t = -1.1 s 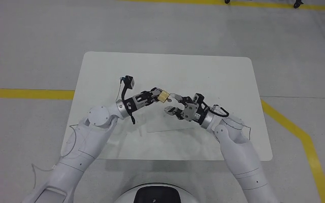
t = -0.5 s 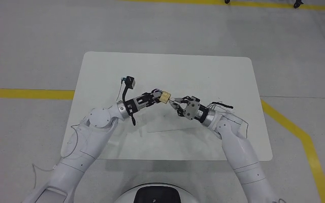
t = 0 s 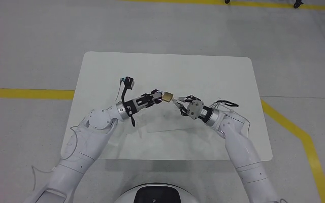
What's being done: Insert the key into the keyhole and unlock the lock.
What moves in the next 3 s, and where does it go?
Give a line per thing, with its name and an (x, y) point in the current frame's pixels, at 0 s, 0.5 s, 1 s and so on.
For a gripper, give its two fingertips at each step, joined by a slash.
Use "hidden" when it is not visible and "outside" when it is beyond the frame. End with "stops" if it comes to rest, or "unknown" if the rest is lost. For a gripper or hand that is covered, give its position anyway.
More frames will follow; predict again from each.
brass padlock: (165, 96) (166, 101) (169, 109) (171, 109) stops
small metal key: (173, 99) (173, 104) (175, 112) stops
robot's left gripper: (162, 93)/(162, 93) (163, 97)/(163, 97) (166, 106)/(166, 106) (154, 105)/(168, 101) (123, 90)/(140, 84) stops
robot's right gripper: (172, 98)/(172, 98) (203, 75)/(184, 98) (223, 70)/(196, 94) (223, 70)/(196, 94) (223, 70)/(196, 94) (241, 58)/(216, 79) (259, 49)/(251, 68)

